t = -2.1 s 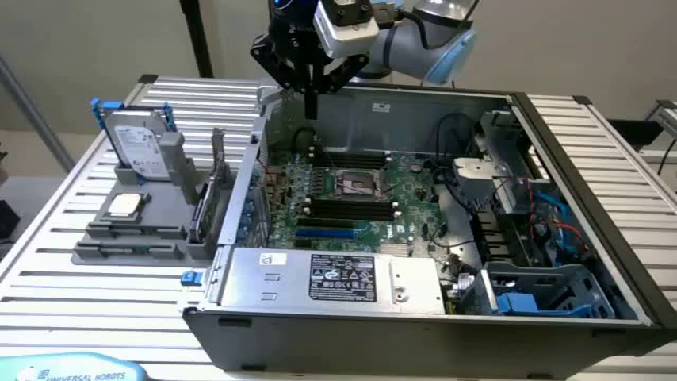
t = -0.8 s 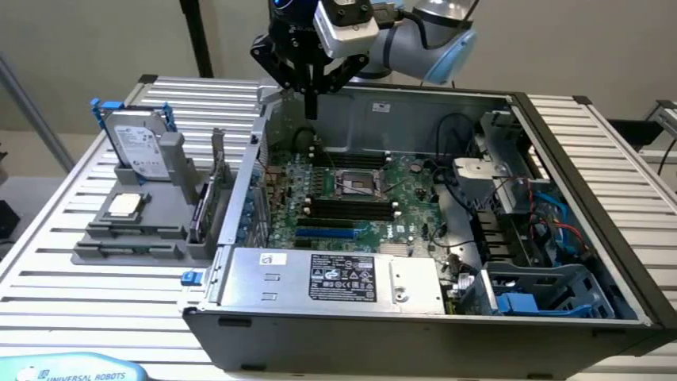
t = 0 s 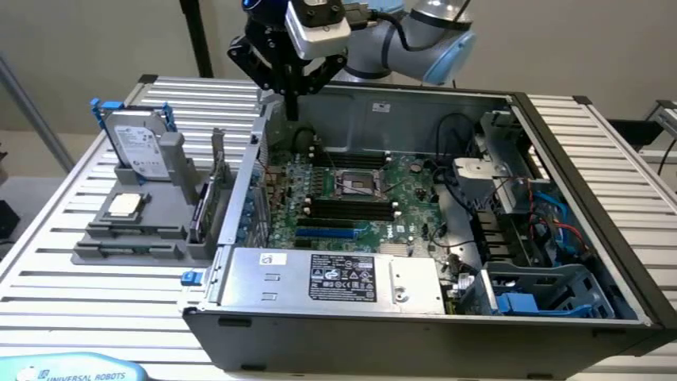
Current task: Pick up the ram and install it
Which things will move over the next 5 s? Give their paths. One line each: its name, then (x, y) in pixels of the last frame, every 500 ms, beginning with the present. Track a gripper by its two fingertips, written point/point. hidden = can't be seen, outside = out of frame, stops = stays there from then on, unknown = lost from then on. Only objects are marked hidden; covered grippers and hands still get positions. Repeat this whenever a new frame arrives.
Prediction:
gripper: (296, 115)/(295, 115) (277, 117)/(277, 117) (258, 118)/(258, 118) (239, 120)/(239, 120) (220, 123)/(219, 123) (200, 126)/(200, 126) (181, 130)/(181, 130) (162, 134)/(162, 134) (145, 139)/(144, 139) (127, 143)/(127, 143) (110, 148)/(109, 148)

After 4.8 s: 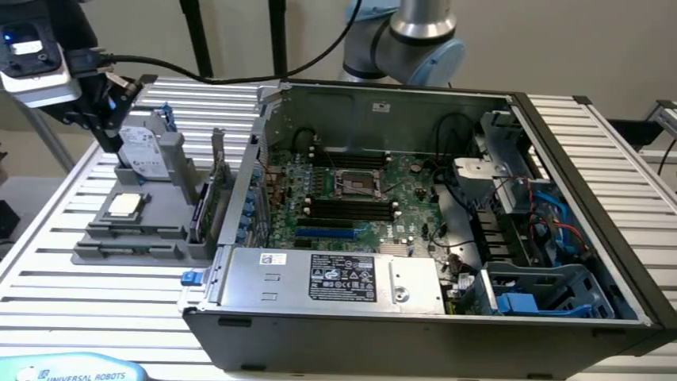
gripper: (117, 146)/(116, 146) (100, 151)/(100, 151) (93, 152)/(93, 152) stops

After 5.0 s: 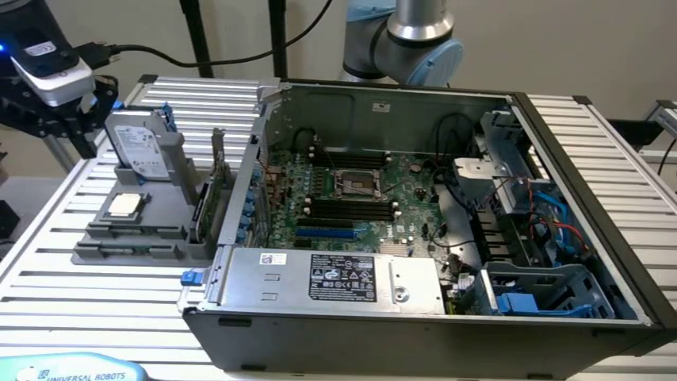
gripper: (90, 152)/(90, 153) (90, 153)/(89, 153) (89, 153)/(88, 153) (89, 153)/(88, 154) (89, 156)/(88, 156) (89, 158)/(89, 158) (90, 160)/(89, 161) (90, 163)/(90, 163) (91, 165)/(90, 165) (92, 168)/(91, 168) (92, 170)/(92, 171)

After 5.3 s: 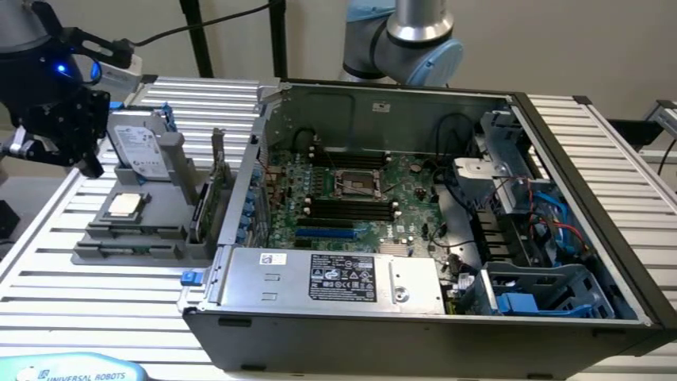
gripper: (93, 172)/(93, 173) (96, 177)/(95, 178) (99, 182)/(98, 183) (100, 187)/(100, 187) (101, 192)/(101, 192) (102, 198)/(102, 198) (106, 203)/(106, 204) (113, 205)/(107, 217) (115, 210)/(108, 226) (117, 216)/(110, 232) (120, 220)/(113, 236)

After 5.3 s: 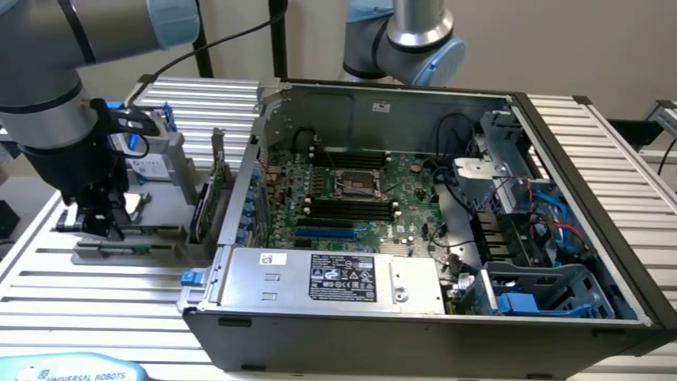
gripper: (122, 223)/(115, 238) (124, 226)/(118, 242) (127, 230)/(121, 246) (129, 234)/(123, 249) (132, 238)/(126, 253) (134, 240)/(129, 256) stops

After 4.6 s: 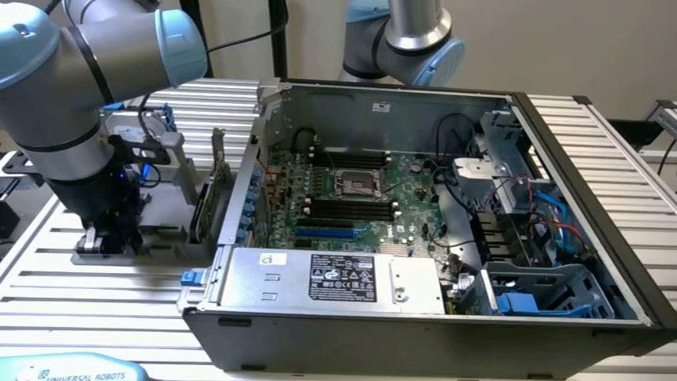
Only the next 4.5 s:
green RAM stick: (127, 250) (127, 250) (127, 250) (127, 250) (126, 248) (123, 242) (118, 233) (112, 222) (106, 212) (101, 202)
gripper: (134, 243)/(130, 253) (133, 246)/(131, 251) (132, 247)/(131, 249) (132, 247)/(131, 249) (132, 247)/(131, 249) (129, 243)/(128, 245) (123, 233)/(122, 236) (117, 224)/(116, 226) (111, 213)/(110, 216) (106, 202)/(104, 204)

